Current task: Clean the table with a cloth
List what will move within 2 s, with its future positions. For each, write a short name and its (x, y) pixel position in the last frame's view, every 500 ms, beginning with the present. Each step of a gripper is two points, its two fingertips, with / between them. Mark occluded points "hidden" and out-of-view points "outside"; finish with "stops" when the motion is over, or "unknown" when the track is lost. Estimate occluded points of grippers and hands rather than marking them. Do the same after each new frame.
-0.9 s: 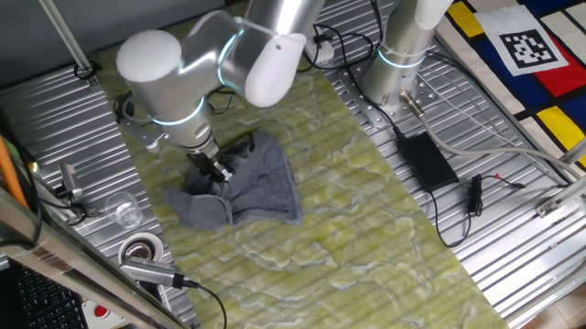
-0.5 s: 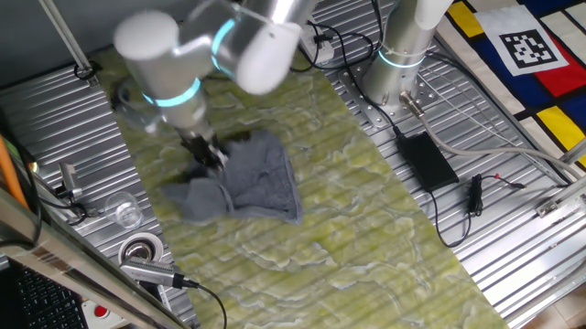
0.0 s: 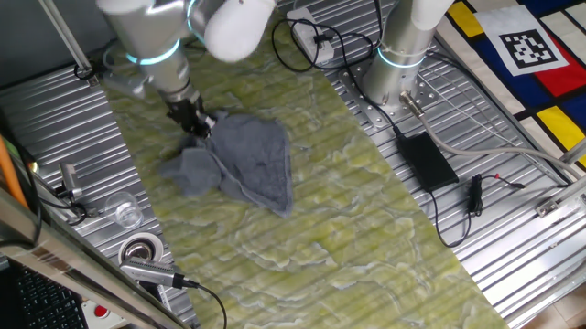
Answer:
gripper: (204, 139)/(203, 139) (201, 131)/(200, 131) (200, 131)/(198, 130) (203, 132)/(183, 131) (212, 151)/(187, 144)

